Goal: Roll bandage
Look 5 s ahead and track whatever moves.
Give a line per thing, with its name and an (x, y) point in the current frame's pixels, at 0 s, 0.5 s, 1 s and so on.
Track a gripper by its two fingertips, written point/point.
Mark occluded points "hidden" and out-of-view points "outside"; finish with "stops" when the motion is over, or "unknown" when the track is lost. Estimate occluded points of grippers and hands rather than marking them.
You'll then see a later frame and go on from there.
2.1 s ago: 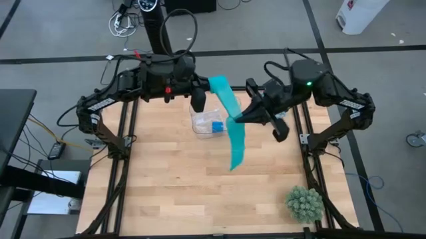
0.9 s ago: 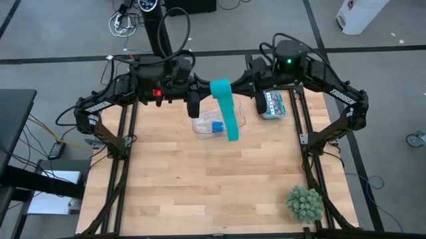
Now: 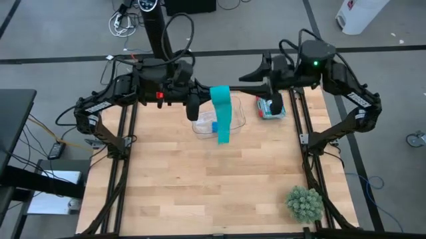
teal bandage roll: (222, 108) (221, 115) (221, 118) (221, 122) (221, 123) (222, 118) (226, 111) (230, 103) (234, 95) stops
robot's left gripper: (219, 93)/(220, 93) (218, 97)/(219, 98) (220, 103)/(221, 103) (220, 107)/(220, 107) (219, 107)/(221, 107) (208, 93)/(210, 95) (213, 100)/(214, 104) (221, 102)/(223, 107) (221, 99)/(224, 104) (224, 99)/(227, 105) (228, 105)/(228, 105)
robot's right gripper: (240, 89)/(239, 80) (232, 97)/(230, 82) (224, 104)/(222, 89) (222, 106)/(221, 97) (222, 107)/(221, 107) (229, 104)/(229, 104) (230, 89)/(230, 89) (234, 73)/(234, 73) (237, 74)/(237, 74) (237, 74)/(237, 74) (238, 78)/(238, 78)

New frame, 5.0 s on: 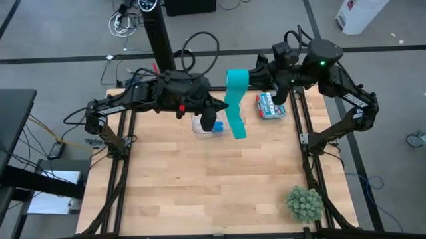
teal bandage roll: (235, 97) (234, 103) (234, 109) (233, 115) (232, 118) (239, 129) (241, 135) (231, 123) (230, 121) (228, 118) (227, 118)
robot's left gripper: (228, 105)/(228, 105) (219, 102)/(220, 102) (221, 87)/(221, 87) (224, 91)/(224, 91) (223, 90)/(223, 91) (221, 95)/(223, 101) (220, 104)/(222, 113) (217, 99)/(220, 108) (214, 101)/(217, 110) (217, 99)/(220, 108) (217, 96)/(220, 105)
robot's right gripper: (238, 78)/(238, 78) (239, 86)/(239, 86) (240, 102)/(240, 102) (239, 124)/(239, 124) (237, 127)/(237, 127) (245, 126)/(245, 126) (238, 114)/(238, 114) (231, 111)/(231, 111) (230, 107)/(230, 107) stops

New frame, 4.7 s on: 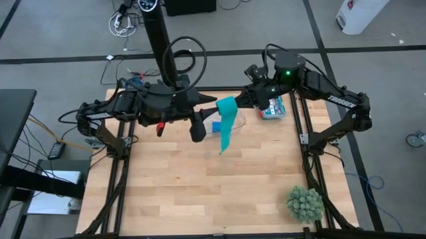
teal bandage roll: (227, 117) (227, 119) (226, 115) (225, 110) (225, 108) (233, 115) (239, 117) (233, 114) stops
robot's left gripper: (217, 98)/(220, 106) (220, 99)/(222, 105) (219, 98)/(219, 98) (219, 91)/(219, 92) (218, 92)/(218, 92) (234, 101)/(235, 101) (233, 106)/(233, 106) (231, 103)/(231, 103) (230, 103)/(231, 103) (230, 104)/(230, 104) (227, 99)/(227, 100)
robot's right gripper: (227, 106)/(227, 106) (227, 108)/(227, 108) (240, 92)/(238, 90) (241, 107)/(238, 103) (236, 114)/(234, 109) (249, 114)/(248, 110) (255, 106)/(254, 101) (243, 102)/(243, 92) (241, 100)/(242, 87) (234, 100)/(234, 92) (237, 98)/(237, 98)

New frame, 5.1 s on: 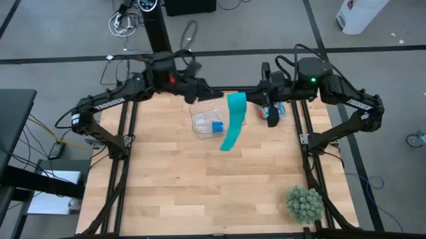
teal bandage roll: (235, 115) (240, 107) (236, 94) (232, 83) (228, 89) (226, 90) (229, 90) (231, 90) (230, 100) (230, 111) (233, 119)
robot's left gripper: (223, 95)/(223, 96) (217, 90)/(215, 92) (220, 92)/(220, 97) (220, 92)/(221, 97) (219, 92)/(221, 97) (220, 96)/(220, 96) (220, 103)/(220, 103) (218, 98)/(218, 98) (220, 91)/(220, 91) (217, 95)/(219, 101) (208, 96)/(209, 103)
robot's right gripper: (239, 97)/(239, 97) (243, 86)/(243, 86) (242, 72)/(242, 72) (237, 66)/(237, 66) (233, 66)/(233, 66) (232, 68)/(232, 68) (238, 61)/(238, 61) (238, 71)/(238, 71) (233, 93)/(233, 93) (232, 103)/(232, 103) (234, 111)/(234, 111)

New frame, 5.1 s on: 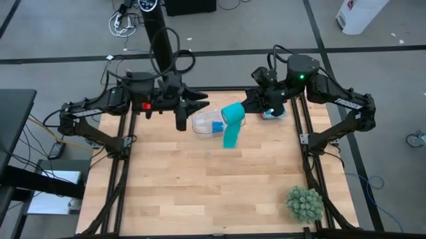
teal bandage roll: (233, 120) (222, 120) (217, 113) (212, 116) (211, 112) (211, 105) (212, 103) (214, 105) (219, 111) (218, 117) (215, 107)
robot's left gripper: (208, 96)/(209, 103) (210, 97)/(211, 104) (208, 95)/(210, 103) (208, 95)/(210, 100) (208, 95)/(209, 95) (209, 88)/(209, 89) (209, 88)/(210, 88) (209, 87)/(210, 88) (208, 86)/(208, 86) stops
robot's right gripper: (234, 110)/(234, 110) (225, 103)/(225, 103) (220, 100)/(220, 100) (215, 101)/(215, 101) (224, 100)/(223, 98) (226, 113)/(225, 109) (221, 112)/(221, 108) (215, 111)/(215, 109) (236, 141)/(236, 141) (222, 123)/(222, 123) (220, 126)/(218, 121)

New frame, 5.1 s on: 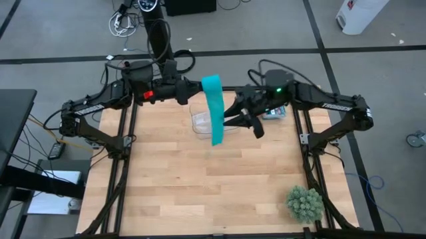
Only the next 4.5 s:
robot's left gripper: (209, 84)/(209, 84) (209, 85)/(209, 85) (209, 84)/(209, 84) (209, 83)/(209, 83) (206, 83)/(206, 84) (203, 71)/(204, 71) (204, 71)/(205, 72) (207, 78)/(207, 78) (208, 83)/(208, 83) (209, 97)/(209, 97)
robot's right gripper: (224, 124)/(221, 118) (232, 106)/(230, 98) (225, 103)/(224, 95) (213, 109)/(213, 107) (217, 125)/(217, 125) (218, 121)/(218, 121) (216, 118)/(216, 118) (216, 105)/(216, 104) (224, 103)/(223, 98) (225, 96)/(225, 84)

